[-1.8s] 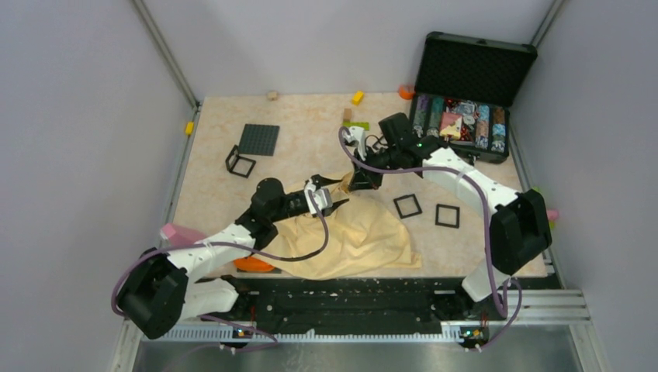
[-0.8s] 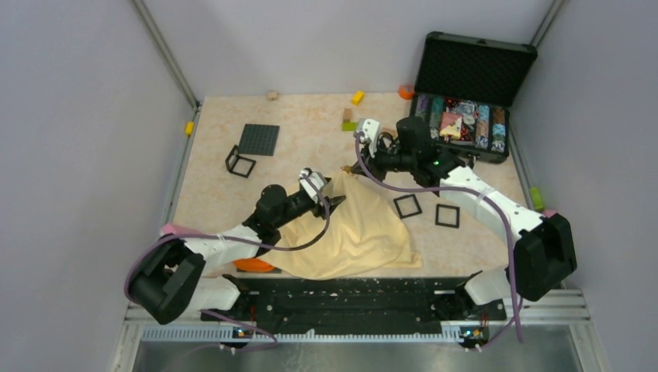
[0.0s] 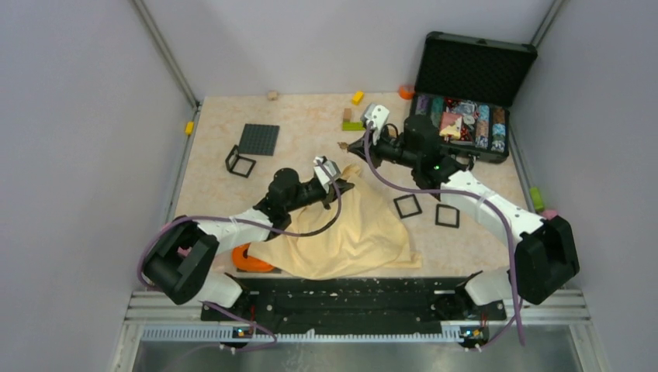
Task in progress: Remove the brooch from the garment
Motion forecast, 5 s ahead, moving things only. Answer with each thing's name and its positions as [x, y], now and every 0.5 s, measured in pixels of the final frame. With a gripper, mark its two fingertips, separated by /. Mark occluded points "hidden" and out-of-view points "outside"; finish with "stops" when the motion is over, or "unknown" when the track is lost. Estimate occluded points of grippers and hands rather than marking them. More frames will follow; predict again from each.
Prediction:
pale yellow garment: [342, 231] [327, 212] [321, 195] [318, 186] [315, 178] stops
small gold brooch: [342, 145] [364, 144] hidden hidden hidden hidden hidden hidden hidden [338, 165] [314, 155]
robot's left gripper: [353, 184]/[353, 184] [315, 147]/[315, 147] [299, 121]/[316, 130] [328, 182]/[333, 193] [342, 190]/[344, 198] [347, 192]/[349, 201] [350, 195]/[350, 197] [348, 195]/[349, 197] [349, 192]/[349, 192] [334, 168]/[334, 168] [313, 152]/[313, 152]
robot's right gripper: [349, 147]/[349, 146] [370, 146]/[371, 146] [371, 162]/[371, 162] [360, 182]/[360, 181] [354, 196]/[354, 196] [351, 196]/[351, 196] [350, 196]/[350, 195] [352, 197]/[352, 196] [350, 195]/[350, 188] [367, 178]/[383, 155] [363, 182]/[377, 167]

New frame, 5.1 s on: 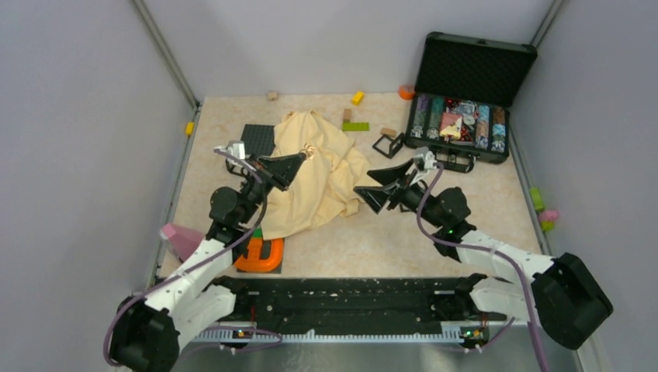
small gold brooch: [307, 152] [307, 167] [311, 168] [312, 165] [314, 164] [316, 165] [316, 165] [314, 164] stops
robot's left gripper: [304, 153]/[304, 153] [302, 169]/[302, 169] [307, 171]/[307, 171] [307, 168]/[307, 168] [309, 165]/[309, 165] [311, 167]/[311, 167] [310, 167]/[310, 167] stops
robot's right gripper: [355, 186]/[367, 171] [327, 183]/[334, 171] [319, 174]/[324, 164] [315, 176]/[319, 165] [314, 178]/[317, 167] [313, 175]/[314, 169] [312, 177]/[314, 169] [312, 179]/[314, 167] [315, 178]/[317, 161] [315, 169]/[316, 155] [310, 166]/[311, 158]

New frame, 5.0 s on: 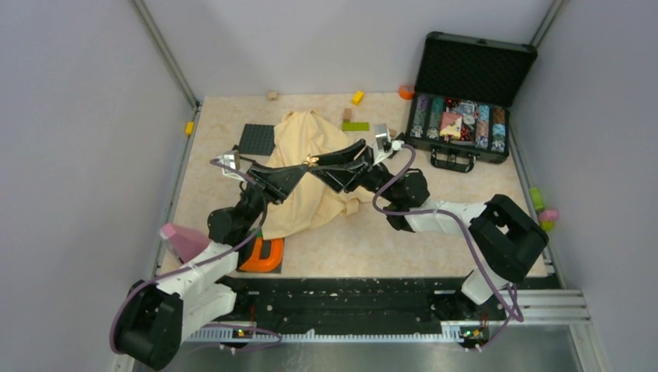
small gold brooch: [311, 161] [309, 160] [308, 162] [310, 169] [314, 169] [328, 179] [332, 186] [334, 189] [333, 188] [335, 200] [342, 222]
robot's left gripper: [306, 164]/[306, 164] [306, 165]/[306, 165] [305, 167]/[305, 167] [305, 173]/[305, 173] [302, 171]/[303, 176] [319, 170]/[322, 176] [329, 178]/[331, 183] [331, 182]/[332, 185] [332, 183]/[332, 183] [325, 178]/[325, 178] [323, 179]/[323, 179]
robot's right gripper: [310, 167]/[311, 158] [309, 162]/[309, 159] [307, 162]/[308, 160] [311, 168]/[311, 166] [317, 166]/[318, 165] [331, 179]/[331, 177] [334, 188]/[334, 186] [333, 187]/[333, 185] [334, 186]/[334, 184] [334, 185]/[334, 181] [345, 185]/[350, 179]

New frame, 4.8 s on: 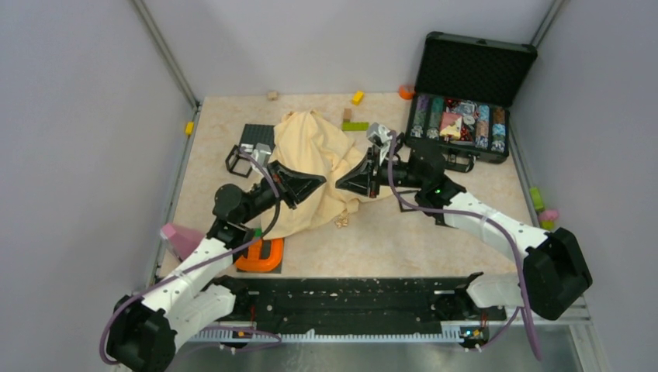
robot's left gripper: [324, 177]/[324, 177] [323, 211]/[336, 215] [328, 215]/[333, 217] [341, 214]/[344, 218] [342, 219]/[344, 221] [343, 224]/[343, 224] [339, 212]/[343, 216] [343, 220]/[345, 222] [343, 222]/[345, 224] [345, 226]/[345, 226] [349, 216]/[349, 216]
robot's right gripper: [336, 183]/[336, 182] [367, 213]/[385, 205] [367, 221]/[379, 216] [376, 208]/[389, 204] [377, 208]/[390, 204] [377, 208]/[390, 204] [376, 209]/[390, 205] [380, 207]/[393, 203] [380, 207]/[394, 203] [382, 207]/[395, 203] [382, 206]/[400, 201]

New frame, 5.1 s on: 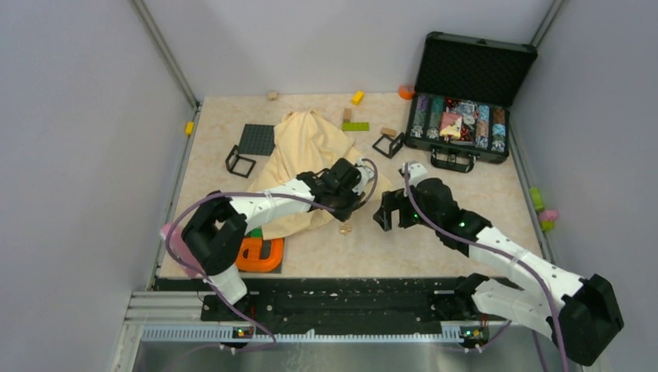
small gold brooch: [345, 228] hidden hidden hidden hidden [358, 216] [363, 229] stops
robot's left gripper: [342, 211]/[348, 216] [287, 193]/[303, 194] [284, 196]/[300, 195] [287, 196]/[302, 195] [288, 196]/[303, 196] [289, 196]/[304, 196] [292, 197]/[307, 197] [322, 214]/[341, 220] [343, 223]/[354, 223] [351, 230]/[359, 227] [355, 228]/[363, 226]
robot's right gripper: [374, 216]/[399, 207] [340, 226]/[367, 215] [331, 227]/[358, 224] [337, 227]/[353, 228] [344, 227]/[353, 228] [356, 210]/[365, 211] [381, 191]/[391, 193] [383, 210]/[411, 213] [369, 226]/[385, 232] [367, 229]/[376, 234] [366, 228]/[370, 230]

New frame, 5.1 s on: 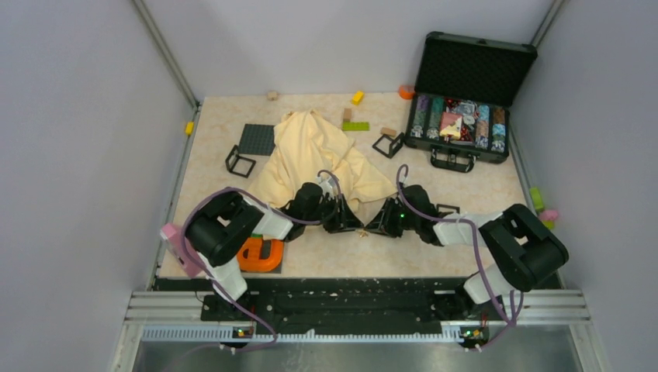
small gold brooch: [363, 231] [363, 231] [364, 232] [363, 228] [356, 214] [346, 199] [320, 179] [315, 174] [315, 174] [317, 176] [326, 181]
black hinged display frame: [388, 145] [388, 145] [388, 145] [388, 145] [388, 145] [388, 145] [388, 145] [388, 145] [387, 145] [385, 149] [381, 175]
robot's left gripper: [356, 227]/[363, 225] [360, 227]/[363, 226] [361, 230]/[361, 230] [359, 223]/[359, 223] [352, 211]/[352, 211] [340, 195]/[340, 195] [312, 175]/[312, 175] [308, 171]/[308, 171] [309, 172]/[309, 172] [309, 173]/[309, 173] [319, 178]/[319, 178]
robot's right gripper: [366, 227]/[369, 229] [366, 227]/[368, 228] [368, 227]/[371, 228] [379, 211]/[388, 215] [386, 209]/[400, 214] [379, 200]/[396, 202] [389, 169]/[411, 177] [389, 141]/[406, 151] [390, 137]/[399, 141] [395, 140]/[398, 141] [396, 157]/[400, 158]

